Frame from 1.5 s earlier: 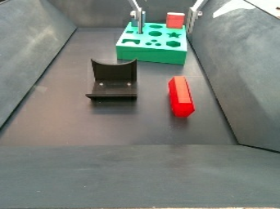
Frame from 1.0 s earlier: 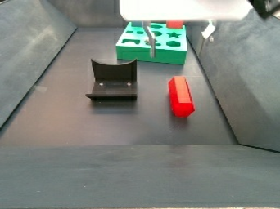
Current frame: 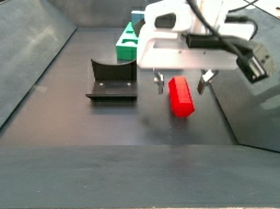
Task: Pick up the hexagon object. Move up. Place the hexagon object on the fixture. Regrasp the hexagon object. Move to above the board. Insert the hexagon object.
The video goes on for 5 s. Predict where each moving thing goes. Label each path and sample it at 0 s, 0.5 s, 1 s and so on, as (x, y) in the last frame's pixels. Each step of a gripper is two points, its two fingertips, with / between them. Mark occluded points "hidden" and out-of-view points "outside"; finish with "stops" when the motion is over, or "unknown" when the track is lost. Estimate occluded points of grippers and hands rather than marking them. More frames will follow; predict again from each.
red hexagonal prism: (181, 96) (180, 97) (180, 97) (182, 95) (184, 89) (188, 71) (193, 51) (199, 30) (172, 7) (152, 1) (136, 0)
gripper: (162, 93)/(196, 93) (162, 105)/(194, 105) (171, 105)/(186, 105) (175, 103)/(189, 103) (175, 98)/(190, 98) (177, 84)/(193, 84) (180, 63)/(198, 63) (185, 39)/(205, 40) (160, 9)/(178, 10) outside outside

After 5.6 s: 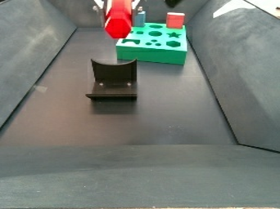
red hexagonal prism: (119, 16) (113, 22) (112, 42) (114, 65) (114, 71) stops
gripper: (109, 24)/(127, 24) (101, 27)/(120, 27) (106, 54)/(122, 53) (106, 78)/(121, 77) (105, 82)/(119, 82) (93, 71)/(126, 71) (89, 48)/(125, 48) (88, 21)/(126, 19) (92, 7)/(128, 4) (91, 9)/(128, 5) (91, 9)/(129, 6)

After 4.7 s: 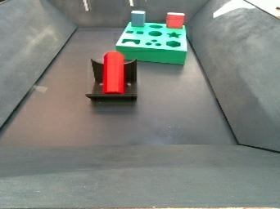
red hexagonal prism: (114, 73) (114, 73) (114, 73) (114, 73) (114, 73) (114, 73) (114, 73) (113, 67) (112, 58) (108, 29) (105, 5)
gripper: (91, 9)/(128, 6) (91, 8)/(130, 6) (91, 6)/(131, 5) (91, 6)/(130, 4) (97, 35)/(133, 31) (100, 59)/(133, 55) (100, 71)/(131, 68) (106, 71)/(125, 69) (105, 56)/(121, 55) (100, 27)/(118, 27) outside

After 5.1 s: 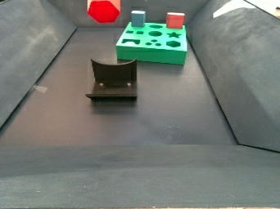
red hexagonal prism: (104, 0) hidden hidden hidden hidden hidden hidden hidden (164, 1) (167, 4) (171, 13)
gripper: outside outside outside outside outside outside outside outside outside outside (166, 6)/(176, 9)

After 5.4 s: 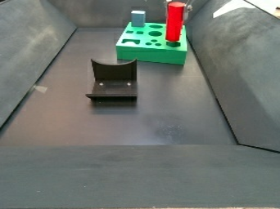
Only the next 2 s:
red hexagonal prism: (175, 21) (177, 24) (176, 27) stops
gripper: (170, 15)/(180, 17) (172, 18)/(182, 21) (173, 20)/(183, 22) (172, 22)/(182, 25) (172, 23)/(182, 25)

